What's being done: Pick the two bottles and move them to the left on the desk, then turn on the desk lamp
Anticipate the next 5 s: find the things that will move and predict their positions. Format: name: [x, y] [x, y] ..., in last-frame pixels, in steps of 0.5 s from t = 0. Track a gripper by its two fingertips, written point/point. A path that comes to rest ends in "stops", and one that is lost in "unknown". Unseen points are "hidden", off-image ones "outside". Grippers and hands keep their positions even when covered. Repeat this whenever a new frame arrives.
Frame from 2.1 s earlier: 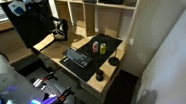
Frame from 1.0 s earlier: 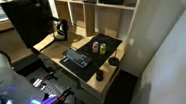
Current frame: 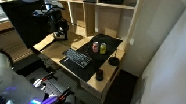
gripper: [60, 36]/[65, 34] [68, 43]/[74, 39] [80, 44]/[87, 41] [85, 42]/[91, 38] [89, 43]/[96, 39] [90, 47]/[96, 44] [93, 41]/[99, 37] [90, 43]/[96, 39] [90, 45]/[96, 41] [92, 45]/[97, 41] [94, 45]/[99, 40]

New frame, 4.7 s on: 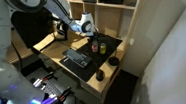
gripper: [92, 45]/[98, 41] [94, 45]/[99, 41] [93, 45]/[98, 41] [93, 47]/[98, 43] [95, 45]/[100, 41] [97, 44]/[101, 39] [96, 45]/[100, 40] [97, 44]/[101, 39] [95, 45]/[99, 40] stops

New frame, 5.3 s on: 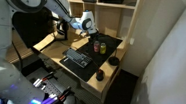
red soda can: [97, 47] [97, 47] [97, 47] [97, 47] [97, 46] [94, 43] [87, 39] [83, 37] [78, 37] [74, 36] [77, 36]
gripper: [93, 45]/[97, 40] [92, 45]/[96, 41] [95, 47]/[100, 43] [95, 46]/[100, 42] [96, 46]/[100, 43] [93, 44]/[97, 41] [85, 37]/[88, 35] [82, 36]/[85, 33] [74, 34]/[76, 31] [74, 36]/[75, 33] [77, 37]/[78, 33]

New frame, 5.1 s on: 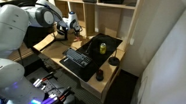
red soda can: [78, 36] [80, 36] stops
gripper: [78, 37]/[79, 33] [80, 36]/[81, 33] [81, 36]/[82, 33] [81, 37]/[82, 34] [80, 36]/[82, 33] [80, 37]/[82, 33] [81, 33]/[84, 29] [89, 33]/[94, 30] [93, 34]/[98, 31] [99, 39]/[105, 37] [99, 40]/[106, 38]

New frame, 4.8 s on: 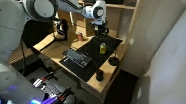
gripper: [99, 39]/[106, 37] [98, 42]/[105, 41] [99, 44]/[106, 42] [98, 44]/[106, 42] [97, 43]/[104, 42] [100, 42]/[107, 41] [100, 41]/[107, 40] [104, 33]/[113, 32] [98, 36]/[107, 37] [94, 43]/[102, 43] [95, 44]/[103, 44]

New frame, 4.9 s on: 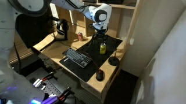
yellow soda can: [103, 49] [103, 49] [103, 49] [103, 49] [103, 48] [102, 48] [102, 48] [101, 47] [99, 47] [97, 46] [97, 46]
gripper: [95, 44]/[103, 44] [98, 45]/[106, 45] [100, 44]/[108, 44] [99, 45]/[107, 45] [98, 45]/[105, 45] [99, 45]/[107, 45] [99, 45]/[106, 45] [98, 45]/[105, 45] [97, 45]/[104, 45] [92, 45]/[99, 45] [90, 41]/[97, 41]

